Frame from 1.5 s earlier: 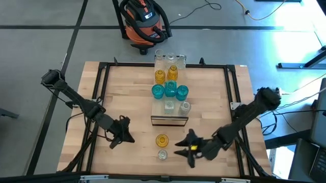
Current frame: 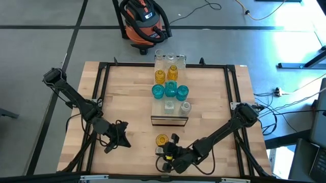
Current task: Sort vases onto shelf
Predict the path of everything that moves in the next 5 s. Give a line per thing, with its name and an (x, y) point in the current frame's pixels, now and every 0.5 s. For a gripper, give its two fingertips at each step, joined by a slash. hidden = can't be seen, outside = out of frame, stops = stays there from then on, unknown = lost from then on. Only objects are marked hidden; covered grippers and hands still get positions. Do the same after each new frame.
small clear glass vase: (160, 152) (157, 135) (154, 117) (152, 103) (155, 104) (157, 105) hidden hidden hidden hidden hidden
robot's right gripper: (157, 152)/(159, 148) (150, 140)/(151, 136) (140, 111)/(143, 107) (151, 97)/(154, 95) (154, 99)/(157, 96) (154, 99)/(157, 97) (153, 100)/(157, 97) (153, 100)/(157, 97) (155, 100)/(159, 97) stops

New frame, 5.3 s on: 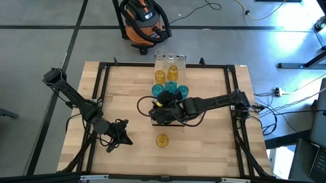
round amber vase: (162, 141) (162, 141) (162, 141) (162, 141) (162, 141) (161, 141) (160, 142) (173, 146) (190, 135) (206, 107) (215, 80)
robot's left gripper: (132, 144)/(132, 144) (132, 144)/(132, 144) (133, 144)/(133, 144) (133, 143)/(133, 143) (133, 143)/(133, 143) (133, 143)/(133, 143) (133, 143)/(133, 143) (133, 142)/(133, 142) (136, 138)/(136, 138) (140, 131)/(140, 131) (143, 123)/(143, 123)
robot's right gripper: (154, 100)/(161, 95) (155, 96)/(162, 91) (148, 118)/(152, 110) (165, 149)/(169, 140) (163, 144)/(168, 137) (159, 143)/(165, 133) (157, 144)/(161, 138) (163, 146)/(166, 143) (193, 138)/(198, 135) (205, 104)/(209, 103) (216, 76)/(221, 75)

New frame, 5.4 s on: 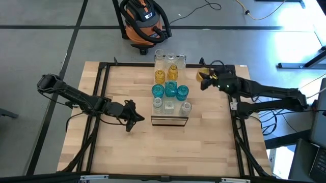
round amber vase: (203, 75) (192, 72) (189, 72) (186, 73) (183, 73) (183, 74) (182, 74) stops
robot's right gripper: (203, 72)/(207, 70) (190, 69)/(193, 66) (184, 67)/(187, 65) (182, 69)/(186, 66) (180, 70)/(184, 68) (180, 71)/(183, 69) (179, 72)/(183, 69) (178, 72)/(182, 69) (178, 73)/(183, 69) (177, 72)/(183, 68) (182, 59)/(188, 54)

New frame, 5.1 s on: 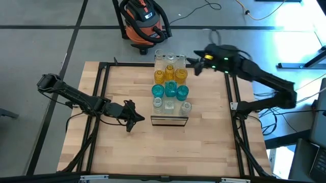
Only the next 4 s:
robot's left gripper: (145, 119)/(145, 119) (137, 93)/(137, 93) (126, 84)/(126, 84) (132, 96)/(132, 96) (133, 103)/(133, 103) stops
robot's right gripper: (186, 58)/(193, 52) (214, 64)/(215, 60) (220, 70)/(221, 69) (205, 84)/(209, 83) (202, 92)/(207, 90) stops

